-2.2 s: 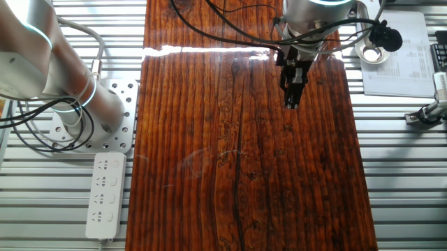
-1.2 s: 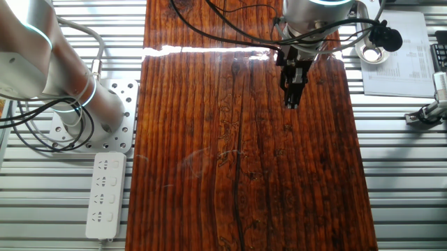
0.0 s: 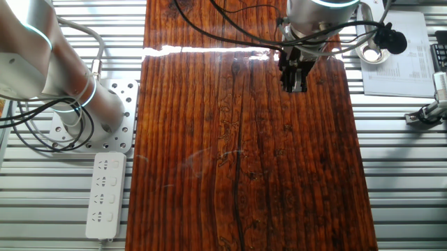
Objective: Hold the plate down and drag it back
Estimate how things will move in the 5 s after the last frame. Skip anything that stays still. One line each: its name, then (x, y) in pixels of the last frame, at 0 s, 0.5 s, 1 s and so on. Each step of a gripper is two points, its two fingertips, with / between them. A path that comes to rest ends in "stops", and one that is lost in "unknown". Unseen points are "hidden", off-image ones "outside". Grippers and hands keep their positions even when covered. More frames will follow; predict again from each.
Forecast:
gripper: (285, 83)/(285, 92) (285, 87)/(285, 87) (293, 81)/(293, 81) (300, 73)/(300, 73) (309, 69)/(309, 69) (309, 70)/(309, 70) (310, 70)/(310, 70) (309, 67)/(309, 67) (309, 59)/(309, 63) stops

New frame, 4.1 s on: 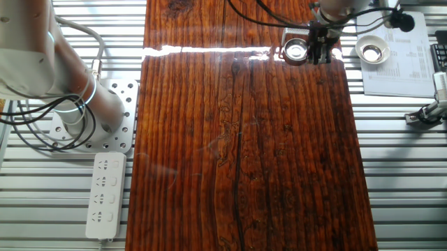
gripper: (308, 58)/(309, 63) (309, 59)/(309, 59) (308, 57)/(308, 62) (304, 54)/(304, 60) (303, 54)/(302, 60) (302, 55)/(302, 61) (301, 54)/(301, 60) (300, 55)/(300, 61) (299, 55)/(299, 61) (298, 57)/(298, 62) (298, 59)/(298, 60)

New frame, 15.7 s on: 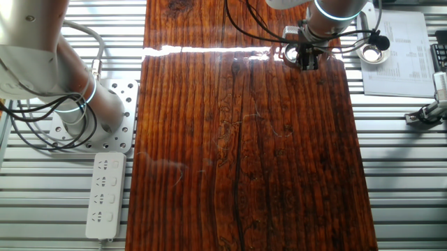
small round metal plate: (296, 53) (297, 55) (297, 57) (297, 58) (298, 59) (298, 59) (298, 61) (298, 62) (298, 65) stops
gripper: (298, 65)/(298, 65) (299, 66)/(299, 67) (299, 67)/(299, 68) (299, 68)/(299, 69) (299, 69)/(299, 70) (299, 71)/(300, 72) (300, 72)/(300, 73) (300, 74)/(300, 75) (300, 77)/(300, 78) stops

